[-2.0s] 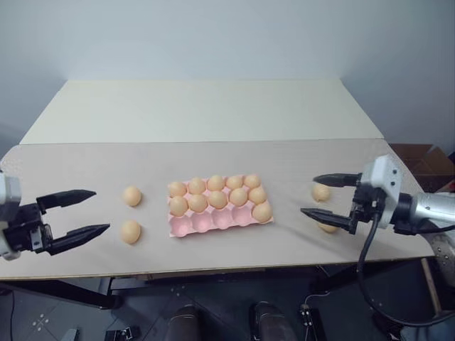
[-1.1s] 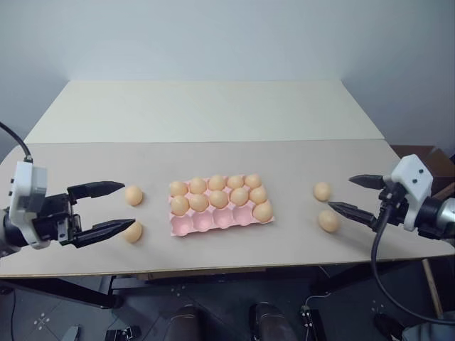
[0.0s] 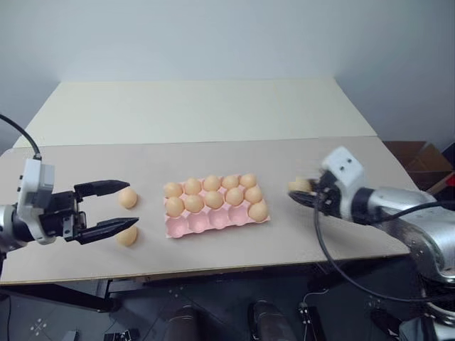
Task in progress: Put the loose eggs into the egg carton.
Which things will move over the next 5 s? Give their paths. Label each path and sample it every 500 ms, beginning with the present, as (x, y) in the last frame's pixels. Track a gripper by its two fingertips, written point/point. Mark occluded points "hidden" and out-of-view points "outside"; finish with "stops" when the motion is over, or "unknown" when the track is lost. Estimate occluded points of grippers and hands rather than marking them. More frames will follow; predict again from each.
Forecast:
beige egg: (300, 188) (252, 206) (242, 215) (242, 215) hidden hidden hidden (242, 215) stops
beige egg: hidden (321, 191) hidden (321, 191) (300, 194) (265, 199) (230, 205) (221, 217) stops
left gripper: (130, 184)/(139, 219) (129, 184)/(139, 219) (126, 185)/(136, 220) (118, 191)/(128, 224) (117, 188)/(126, 221) (116, 188)/(126, 221) (116, 187)/(126, 221) (116, 188)/(126, 222) (103, 195)/(115, 226) (106, 224)/(126, 244) (122, 222)/(140, 232)
right gripper: (303, 180)/(288, 193) (256, 194)/(243, 213) (281, 174)/(262, 198) (327, 185)/(311, 211) (313, 184)/(295, 205) (274, 190)/(258, 209) (235, 196)/(221, 213) (228, 195)/(213, 222) (318, 176)/(303, 202) (325, 179)/(311, 207) (318, 178)/(304, 207)

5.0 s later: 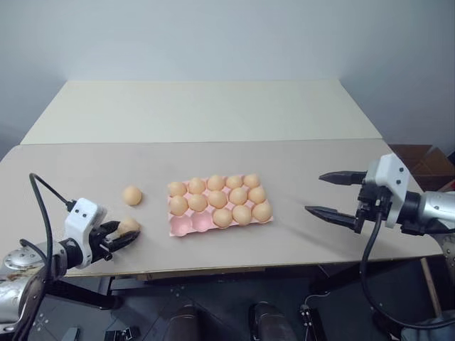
beige egg: (129, 229) (149, 216) (178, 212) (190, 216) (202, 220) stops
beige egg: (132, 195) (132, 195) (132, 195) (132, 195) (132, 195) (133, 196) (135, 193) (141, 191) (173, 211) (180, 223) (180, 223)
left gripper: (122, 222)/(140, 232) (148, 207)/(160, 225) (145, 203)/(158, 223) (116, 206)/(132, 229) (88, 209)/(107, 234) (109, 190)/(133, 203) (136, 184)/(157, 190) (147, 182)/(162, 191) (192, 199)/(195, 217) (185, 199)/(192, 227) (116, 186)/(126, 218)
right gripper: (318, 178)/(304, 207) (318, 174)/(303, 204) (314, 175)/(298, 204) (312, 176)/(297, 205) (310, 178)/(296, 207) (309, 174)/(294, 204) (310, 173)/(294, 203) (312, 171)/(295, 200) (311, 173)/(293, 202) (313, 174)/(295, 202) (312, 176)/(296, 205)

